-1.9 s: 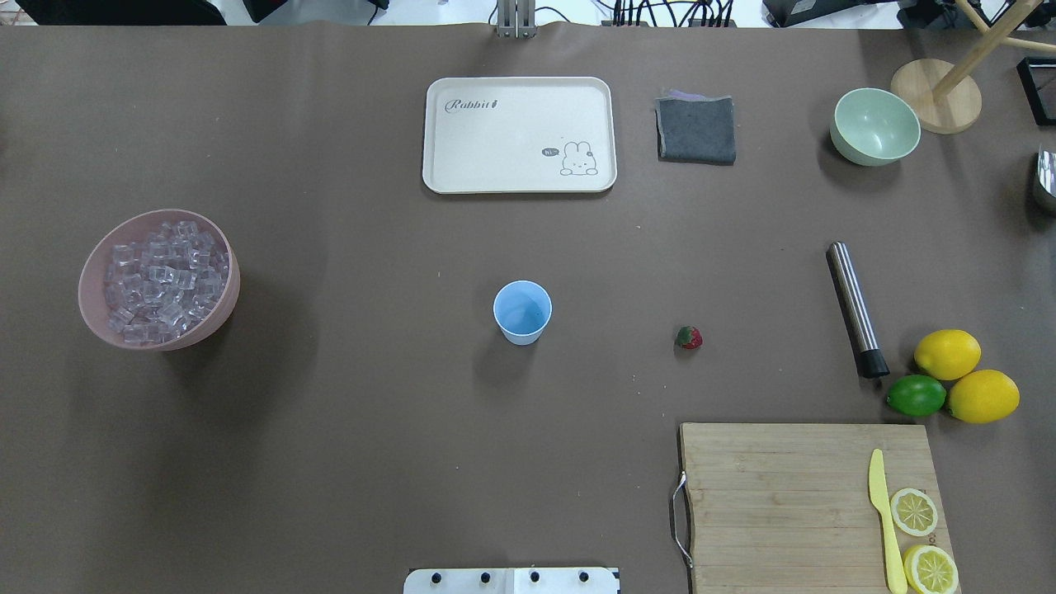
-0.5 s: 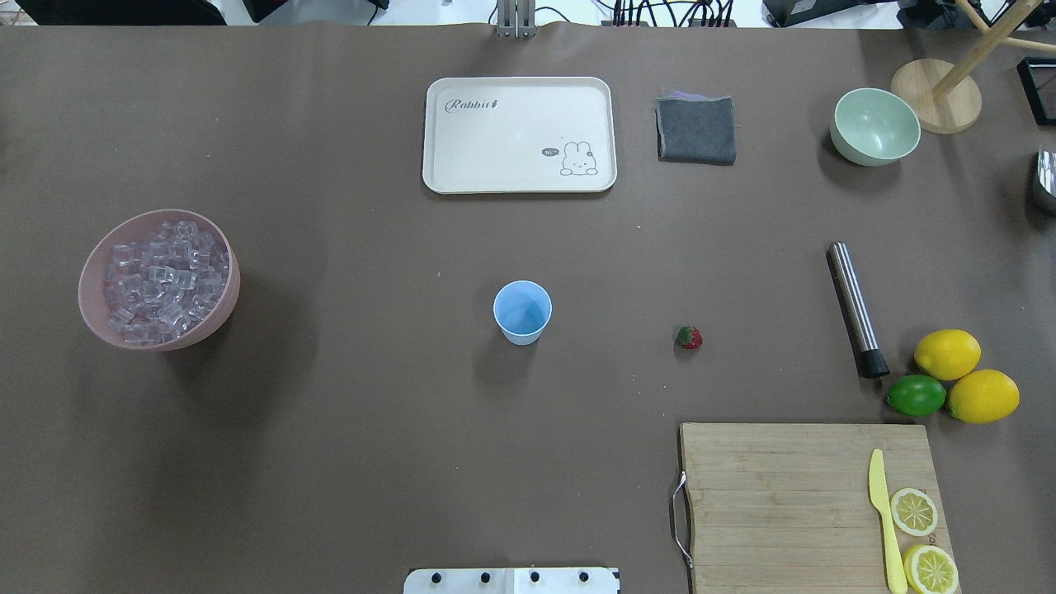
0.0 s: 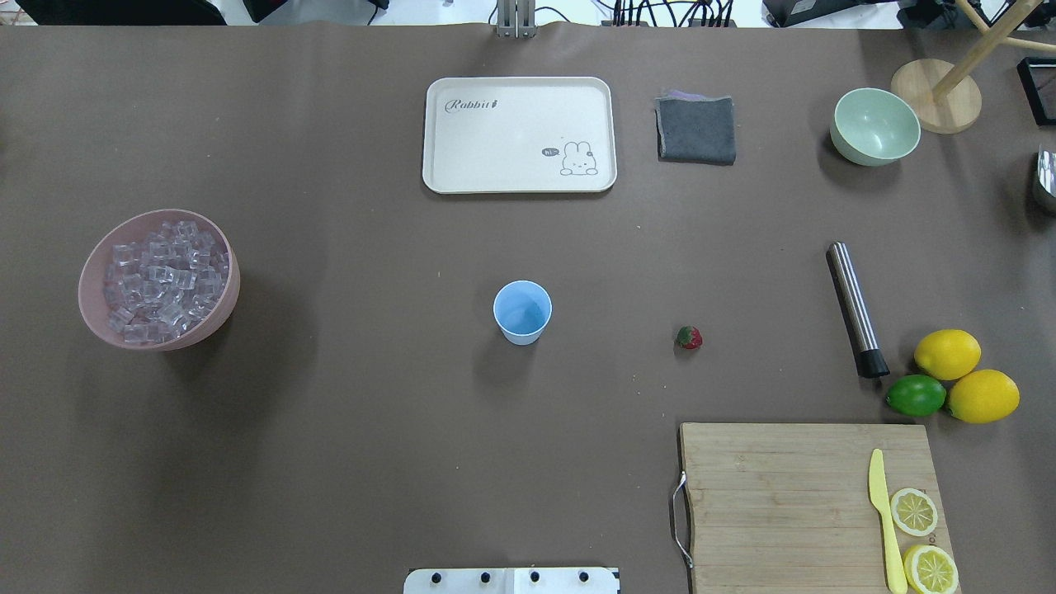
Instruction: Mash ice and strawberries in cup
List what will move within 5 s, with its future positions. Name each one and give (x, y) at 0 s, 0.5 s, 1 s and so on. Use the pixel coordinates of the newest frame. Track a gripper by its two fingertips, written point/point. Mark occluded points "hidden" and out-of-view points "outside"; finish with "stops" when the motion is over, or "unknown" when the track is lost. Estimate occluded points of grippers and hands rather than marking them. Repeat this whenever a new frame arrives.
robot's left gripper: outside outside outside outside outside outside outside/(18, 250) (49, 252)/(110, 273) (103, 279)/(158, 303) (132, 303)/(181, 322) (142, 307)/(184, 323)

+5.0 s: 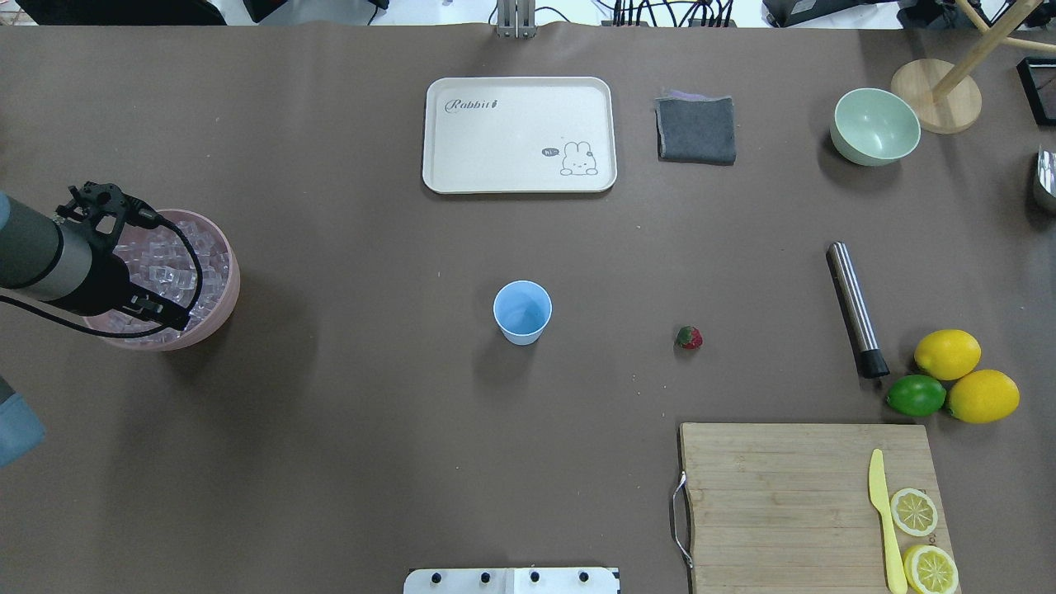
robot's left gripper: (143, 307)/(184, 323) (149, 306)/(186, 320) (154, 306)/(187, 318) (164, 307)/(178, 312) (160, 268)/(174, 272) (301, 261)/(316, 262) (432, 309)/(448, 309) (488, 324)/(503, 324) (505, 317)/(521, 316) (476, 295)/(522, 294) (351, 255)/(414, 257)

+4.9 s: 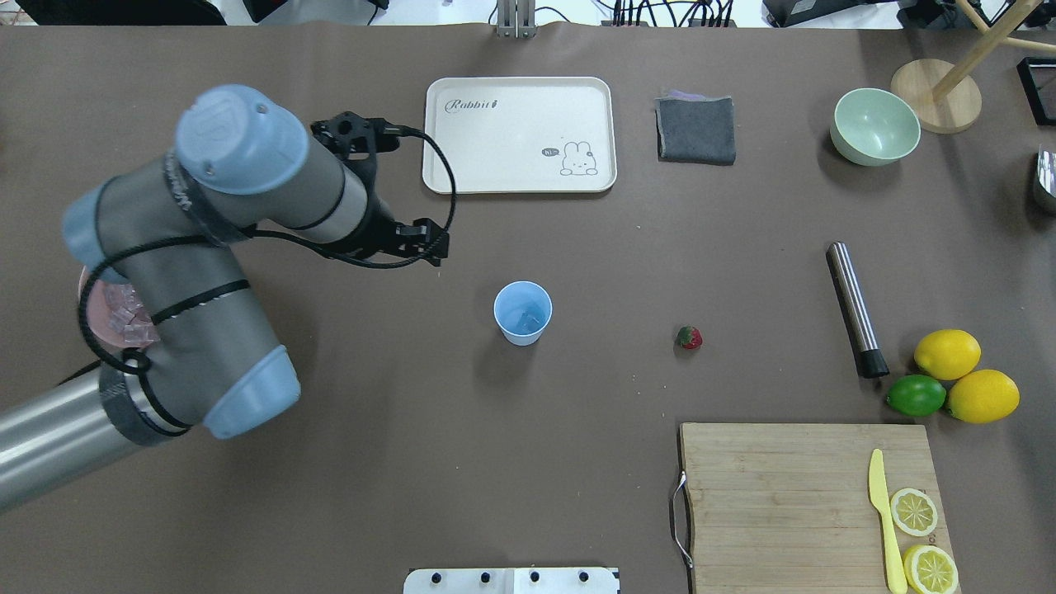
robot's left gripper: (376, 261)/(439, 262) (211, 247)/(273, 252) (133, 270)/(198, 256) (104, 290)/(166, 288) (113, 282)/(172, 289) (147, 267)/(203, 281) (171, 270)/(222, 287) (153, 275)/(207, 279) (156, 289)/(206, 258) (158, 288)/(197, 244) (173, 312)/(206, 264)

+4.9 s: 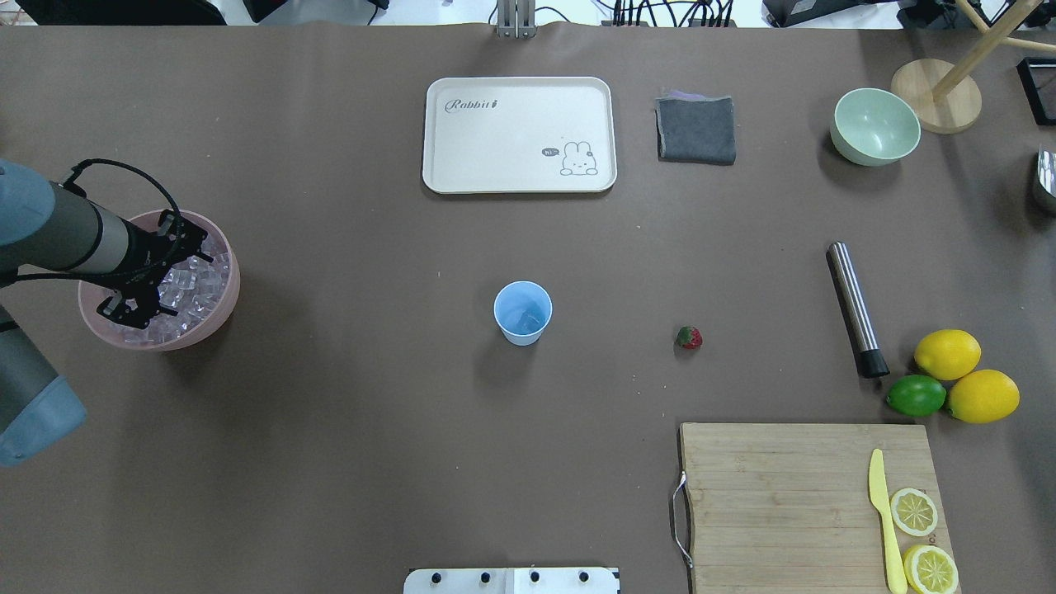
clear ice cube: (186, 307) (186, 307) (188, 312) (188, 317) (183, 318) (222, 291) (289, 248) (389, 263) (488, 278) (518, 294) (514, 318)
robot's left gripper: (173, 308)/(206, 260) (173, 327)/(204, 278) (176, 340)/(204, 296) (184, 336)/(205, 304) (184, 334)/(197, 315) (187, 300)/(202, 281) (292, 262)/(307, 244) (411, 275)/(427, 257) (490, 289)/(506, 273) (507, 304)/(524, 288) (492, 302)/(531, 265)

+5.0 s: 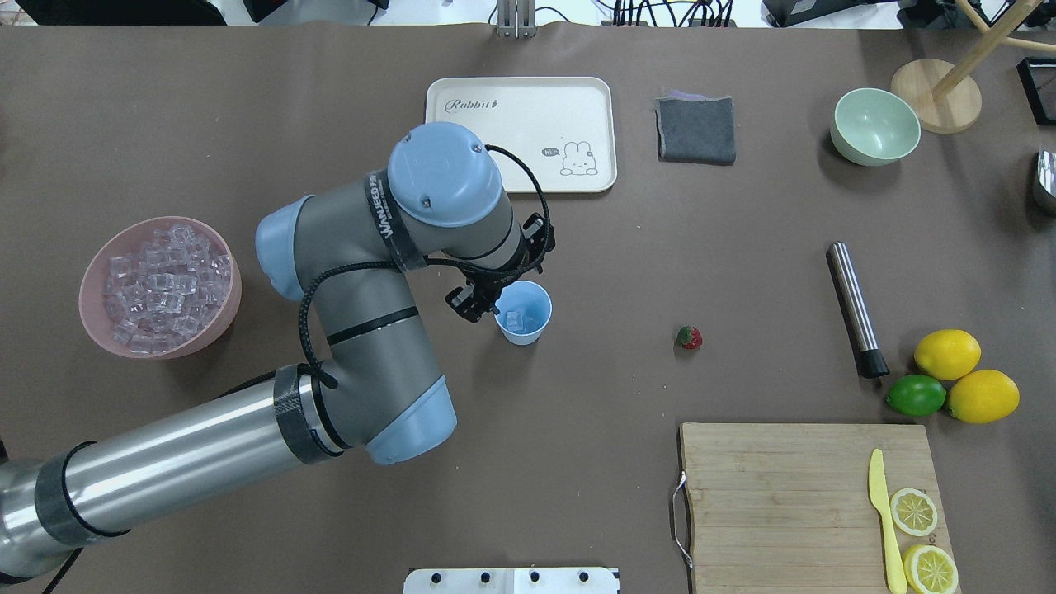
clear ice cube: (186, 325) hidden hidden (187, 325) (190, 323) (192, 321) (196, 319) (199, 318) (201, 317) (203, 315) (255, 269)
robot's left gripper: (487, 296)/(527, 259) (360, 235)/(402, 196) (229, 255)/(278, 226) (163, 279)/(213, 255) (161, 296)/(210, 270) (183, 323)/(230, 296) (181, 330)/(227, 304) (190, 334)/(232, 310) (207, 327)/(221, 319) (202, 317)/(216, 309) (253, 262)/(267, 253)

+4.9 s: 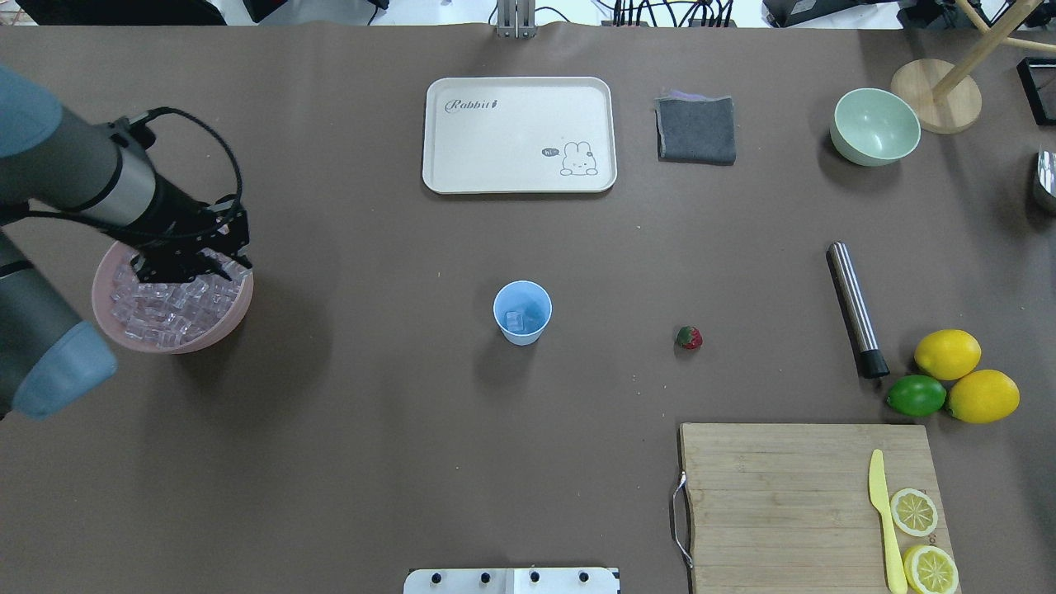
clear ice cube: (234, 269) (348, 271) (457, 274) (502, 292) (517, 307) stops
robot's left gripper: (232, 275)/(246, 266) (360, 251)/(375, 241) (455, 284)/(469, 276) (498, 301)/(511, 293) (507, 314)/(531, 301) (472, 295)/(532, 263) (343, 264)/(410, 243) (234, 232)/(305, 223) (164, 228)/(237, 226) (156, 228)/(229, 226) (155, 229)/(229, 227)
robot's right gripper: outside outside outside outside outside (1049, 300)/outside (898, 277)/(947, 271) (709, 313)/(764, 308) (669, 344)/(720, 337) (667, 345)/(711, 338) (673, 342)/(708, 337)

